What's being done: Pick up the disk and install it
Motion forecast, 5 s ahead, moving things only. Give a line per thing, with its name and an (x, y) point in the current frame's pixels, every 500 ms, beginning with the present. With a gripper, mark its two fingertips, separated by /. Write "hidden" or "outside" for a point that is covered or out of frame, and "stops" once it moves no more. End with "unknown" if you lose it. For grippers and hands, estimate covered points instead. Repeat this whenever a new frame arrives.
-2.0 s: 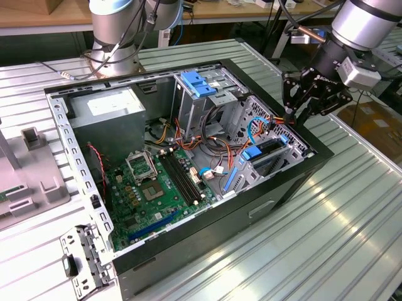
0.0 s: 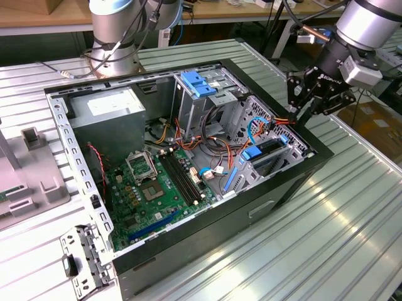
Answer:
gripper: (291, 118)/(302, 122) (295, 119)/(298, 120) (295, 119)/(298, 120) (295, 118)/(298, 119) (294, 115)/(297, 116) (293, 115)/(296, 116) (292, 115)/(295, 116) (290, 117)/(293, 118) (288, 118)/(291, 119) (287, 120)/(290, 121) (285, 121)/(288, 122)

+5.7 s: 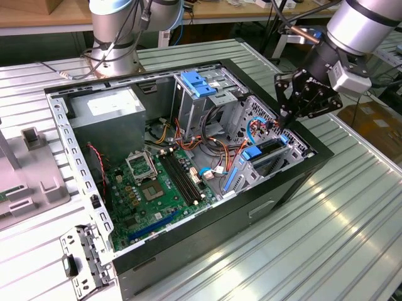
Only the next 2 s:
power cable with black connector: (265, 125) (263, 126) (261, 128) (260, 129) (259, 130)
gripper: (283, 122)/(286, 123) (281, 124)/(284, 125) (279, 125)/(282, 126) (278, 126)/(281, 127) (276, 128)/(280, 129)

